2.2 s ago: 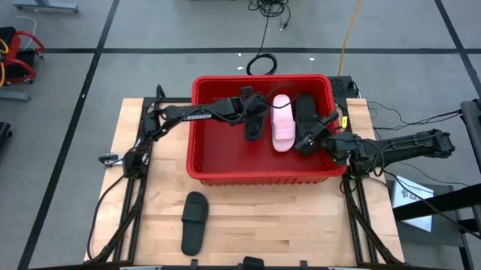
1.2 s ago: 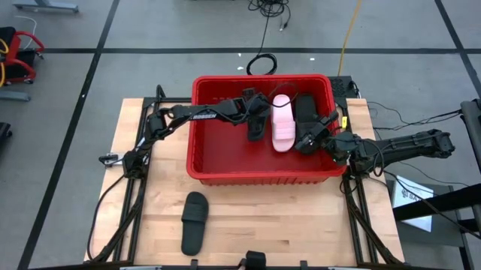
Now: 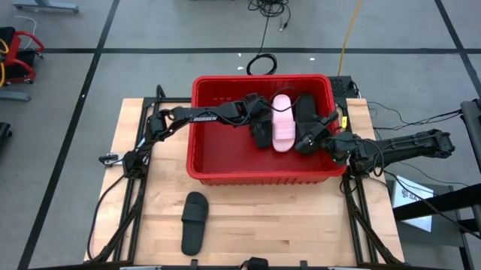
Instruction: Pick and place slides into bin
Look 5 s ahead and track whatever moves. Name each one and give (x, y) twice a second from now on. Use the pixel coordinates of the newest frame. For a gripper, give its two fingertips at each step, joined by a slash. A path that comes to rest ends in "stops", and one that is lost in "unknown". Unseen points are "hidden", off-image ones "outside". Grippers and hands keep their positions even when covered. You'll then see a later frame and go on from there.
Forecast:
robot's left gripper: (262, 110)/(263, 119) (256, 105)/(257, 115) (266, 111)/(268, 121) (261, 112)/(262, 122) (261, 111)/(263, 121) (263, 117)/(264, 128) (261, 118)/(262, 128) (261, 120)/(262, 131) (261, 117)/(262, 127) (258, 110)/(260, 120) (261, 118)/(262, 128)

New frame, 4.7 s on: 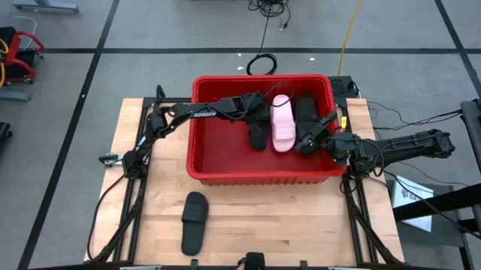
robot's left gripper: (259, 111)/(261, 121) (262, 120)/(263, 130) (259, 116)/(260, 126) (261, 117)/(261, 128) (247, 102)/(248, 113) (235, 89)/(238, 101) (220, 101)/(224, 114) (213, 135)/(216, 150) (200, 168)/(201, 184) (188, 195)/(188, 210) (192, 220)/(191, 234)
robot's right gripper: (294, 120)/(302, 112) (294, 120)/(302, 112) (294, 120)/(302, 112) (294, 120)/(302, 112) (294, 120)/(302, 112) (294, 120)/(302, 112) (294, 120)/(302, 112) (288, 127)/(294, 119) (284, 133)/(290, 123) stops

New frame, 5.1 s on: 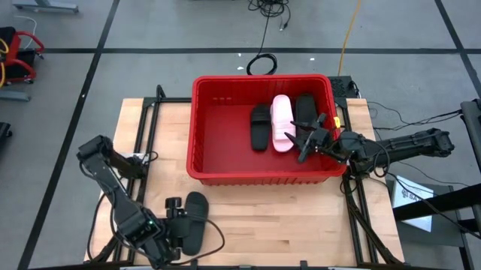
black slide sandal: (194, 223) (194, 223) (194, 223) (195, 220) (196, 219) (197, 219) (195, 227) (194, 233) (193, 231) (197, 218) (211, 196)
robot's left gripper: (190, 220)/(190, 234) (190, 220)/(191, 233) (192, 216)/(191, 229) (196, 209)/(196, 221) (199, 205)/(198, 216) (198, 205)/(198, 212) (196, 217)/(196, 217) (195, 219)/(195, 219) (195, 217)/(195, 217) (203, 201)/(203, 202) (215, 179)/(215, 180)
robot's right gripper: (284, 132)/(290, 122) (284, 132)/(289, 122) (284, 132)/(289, 123) (283, 133)/(288, 123) (281, 131)/(287, 122) (281, 131)/(287, 122) (281, 131)/(287, 122) (280, 135)/(285, 125) (279, 156)/(279, 144) (280, 169)/(279, 157) (273, 176)/(273, 164)

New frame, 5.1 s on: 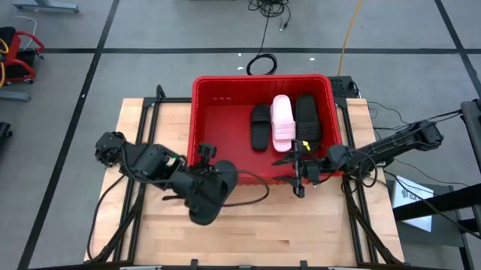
black slide sandal: (214, 192) (230, 188) (236, 189) (240, 188) (243, 187) (243, 183) (243, 183) (242, 179) (241, 162) (240, 146) (247, 122)
robot's left gripper: (219, 176)/(219, 176) (236, 170)/(236, 171) (243, 172)/(243, 173) (247, 174)/(247, 174) (251, 172)/(251, 172) (249, 170)/(249, 170) (251, 167)/(251, 168) (251, 159)/(250, 164) (239, 145)/(239, 157) (219, 132)/(220, 145) (215, 112)/(216, 124)
robot's right gripper: (272, 177)/(272, 165) (270, 180)/(270, 168) (266, 181)/(266, 169) (267, 180)/(268, 168) (267, 181)/(267, 168) (265, 173)/(266, 161) (265, 171)/(266, 167) (264, 167)/(264, 165) (263, 160)/(263, 158) (266, 149)/(266, 147) (272, 126)/(272, 124)

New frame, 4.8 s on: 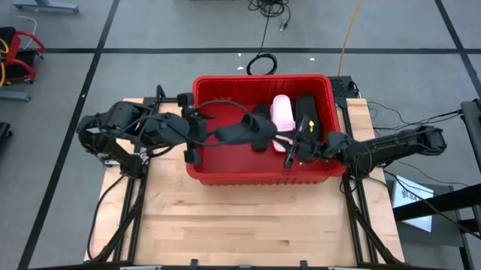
black slide sandal: (246, 130) (249, 110) (260, 92) (265, 78) (262, 75) (262, 74) (259, 74) (256, 75) (251, 78) (249, 80) (247, 81)
robot's left gripper: (214, 119)/(215, 131) (208, 87)/(210, 99) (206, 62)/(207, 74) (223, 67)/(221, 78) (228, 41)/(228, 52) (221, 44)/(220, 53) (227, 64)/(226, 75) (232, 69)/(231, 81) (235, 75)/(233, 87) (236, 82)/(235, 89) (237, 87)/(237, 90)
robot's right gripper: (270, 135)/(271, 133) (272, 114)/(273, 112) (282, 96)/(282, 94) (280, 85)/(281, 82) (278, 80)/(278, 77) (277, 80)/(278, 77) (276, 80)/(277, 78) (274, 83)/(275, 80) (270, 85)/(270, 83) stops

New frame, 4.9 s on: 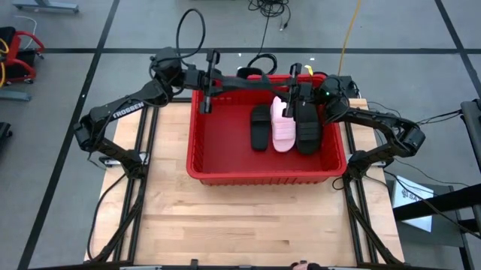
black slide sandal: (248, 80) (244, 85) (239, 90) (250, 99) (257, 106) (260, 113) (259, 114) (260, 115) (261, 117) (261, 120) (261, 127)
robot's left gripper: (237, 86)/(236, 89) (232, 83)/(232, 86) (239, 99)/(238, 102) (251, 107)/(250, 110) (262, 115)/(262, 117) (264, 117)/(264, 119) (263, 117)/(262, 119) (263, 118)/(263, 120) (265, 119)/(265, 123) (265, 120)/(264, 130) (265, 122)/(264, 137)
robot's right gripper: (268, 86)/(269, 83) (270, 83)/(272, 75) (272, 83)/(275, 70) (273, 82)/(276, 70) (278, 81)/(282, 68) (279, 83)/(282, 70) stops

